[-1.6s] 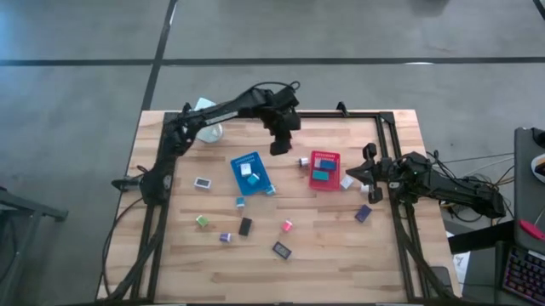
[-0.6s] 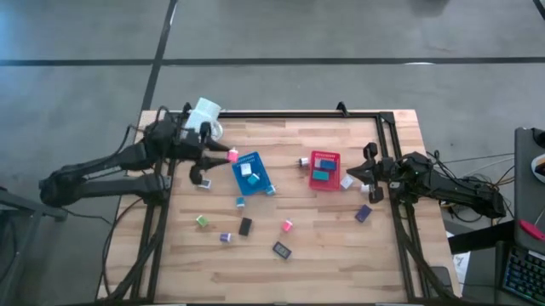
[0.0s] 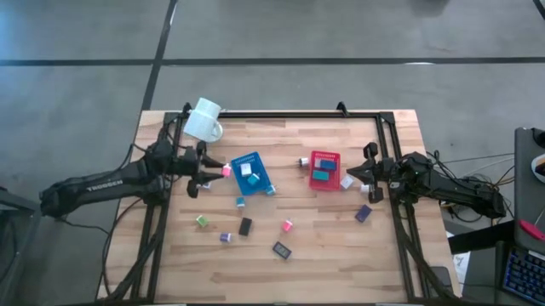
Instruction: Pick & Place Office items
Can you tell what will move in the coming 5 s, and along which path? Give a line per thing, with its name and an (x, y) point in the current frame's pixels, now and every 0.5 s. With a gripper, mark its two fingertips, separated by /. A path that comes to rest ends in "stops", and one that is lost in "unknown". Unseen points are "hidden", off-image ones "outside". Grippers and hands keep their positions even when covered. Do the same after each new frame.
pink stamp: (227, 170) (235, 170) (244, 171) (251, 171) stops
robot's left gripper: (225, 167)/(224, 175) (238, 161)/(239, 168) (249, 168)/(250, 174) (249, 165)/(250, 175) (235, 147)/(235, 159) (220, 153)/(220, 153) (221, 159)/(221, 159) stops
robot's right gripper: (347, 171)/(347, 171) (347, 169)/(347, 169) (347, 170)/(347, 170) (347, 170)/(347, 170) (347, 170)/(347, 170) (347, 170)/(347, 170) (347, 170)/(347, 170) (350, 165)/(350, 165) (349, 163)/(349, 163) (364, 188)/(364, 188) (368, 216)/(368, 212)

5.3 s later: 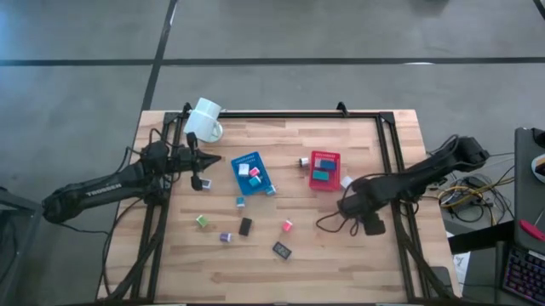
purple ink pad: hidden hidden hidden hidden hidden (354, 170) (353, 164) hidden hidden (324, 182) (324, 182)
robot's right gripper: (366, 218)/(362, 208) (370, 219)/(363, 205) (367, 219)/(361, 208) (351, 220)/(349, 213) (345, 185)/(344, 177) (351, 176)/(352, 169) (350, 171)/(351, 163) (333, 164)/(335, 157) (325, 180)/(326, 173) (326, 181)/(327, 168) (321, 160)/(322, 149)

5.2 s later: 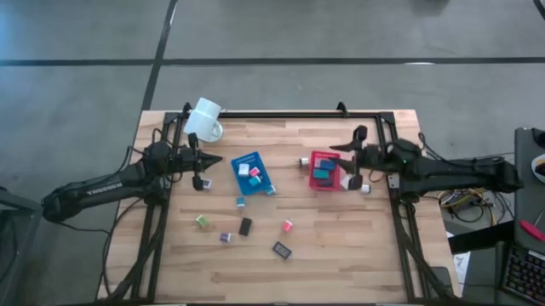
robot's left gripper: (222, 158)/(222, 159) (222, 158)/(222, 159) (222, 158)/(222, 159) (222, 158)/(222, 158) (222, 158)/(222, 159) (222, 159)/(222, 160) (223, 166)/(223, 167) (230, 168)/(230, 168) (271, 166)/(271, 168) (303, 159)/(301, 172) (306, 157)/(307, 172)
robot's right gripper: (329, 157)/(330, 149) (334, 164)/(334, 164) (337, 166)/(337, 166) (337, 160)/(337, 160) (344, 161)/(344, 161) (351, 163)/(351, 163) (351, 170)/(351, 170) stops

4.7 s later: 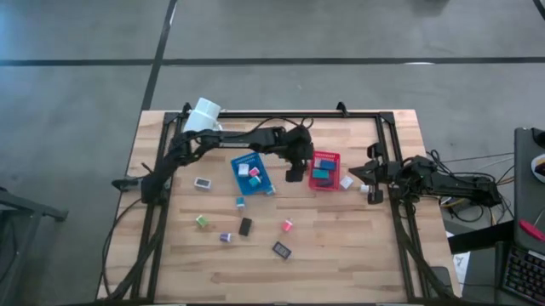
black and white stamp: (303, 162) (303, 162) (303, 162) (303, 162) (304, 160) (303, 157) (290, 148) (240, 139) (216, 151) (217, 157) (219, 155)
robot's left gripper: (307, 156)/(306, 170) (305, 153)/(305, 168) (303, 155)/(303, 169) (302, 156)/(303, 169) (302, 159)/(302, 165) (301, 157)/(300, 163) (295, 142)/(294, 150) (242, 138)/(243, 146) (219, 150)/(220, 157) (219, 155)/(220, 162) (218, 151)/(219, 158)

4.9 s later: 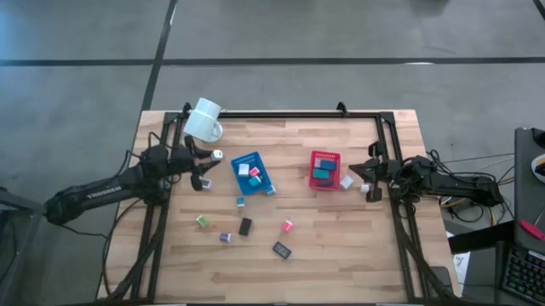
black and white stamp: (216, 156) (231, 153) (245, 162) (250, 167) stops
robot's left gripper: (218, 154)/(220, 161) (231, 150)/(232, 156) (247, 162)/(248, 168) (250, 167)/(251, 173) (249, 165)/(251, 177) (252, 144)/(254, 159) (230, 147)/(231, 147) (219, 150)/(219, 150) (224, 158)/(224, 158) stops

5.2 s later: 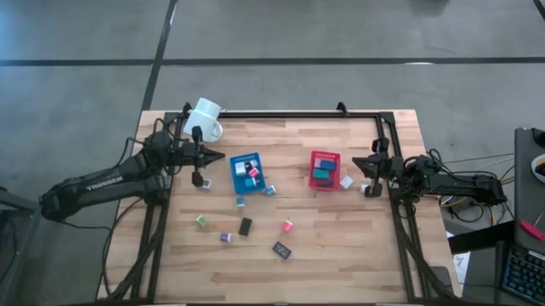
robot's right gripper: (352, 159)/(352, 159) (350, 157)/(350, 157) (347, 157)/(347, 157) (345, 158)/(345, 158) (345, 151)/(345, 151) (319, 159)/(320, 154) (296, 166)/(297, 158) (299, 175)/(300, 168) (287, 208)/(289, 199) (290, 233)/(296, 224) (288, 249)/(297, 237)

